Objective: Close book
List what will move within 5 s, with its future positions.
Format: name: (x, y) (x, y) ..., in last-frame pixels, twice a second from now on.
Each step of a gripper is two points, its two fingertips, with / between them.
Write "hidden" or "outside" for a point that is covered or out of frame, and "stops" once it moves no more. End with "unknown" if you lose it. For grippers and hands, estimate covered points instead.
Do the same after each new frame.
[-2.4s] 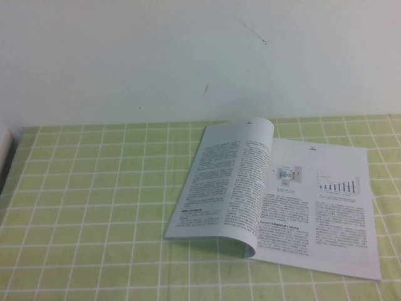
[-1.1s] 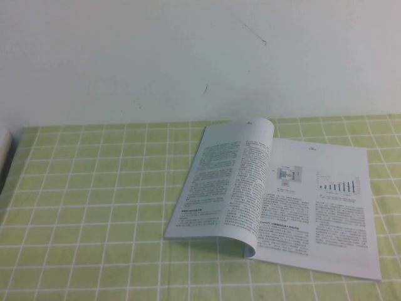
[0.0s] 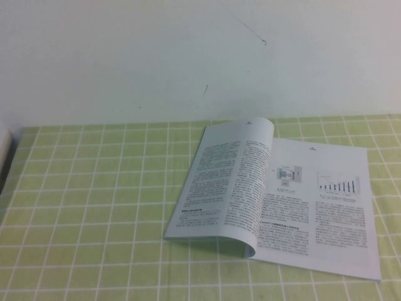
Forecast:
magazine-style book: (273, 198) (273, 198) (273, 198) (273, 198) (273, 197) (273, 197) (285, 198) (304, 200) (311, 205) stops
robot's left gripper: outside outside outside (141, 157)/(141, 157) (180, 145)/(180, 145) (179, 171)/(179, 171) (206, 183)/(206, 183) (266, 200)/(266, 200) (312, 183)/(312, 183) (237, 123)/(237, 123) outside
robot's right gripper: outside outside outside (392, 188)/(392, 188) (358, 222)/(358, 222) (356, 222)/(356, 222) (355, 223)/(355, 223) (355, 222)/(355, 222) (366, 209)/(366, 209) outside outside

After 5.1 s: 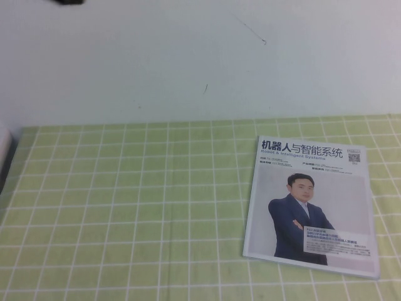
robot's left gripper: outside outside outside (16, 248)/(16, 248) (14, 260)/(14, 260) outside outside stops

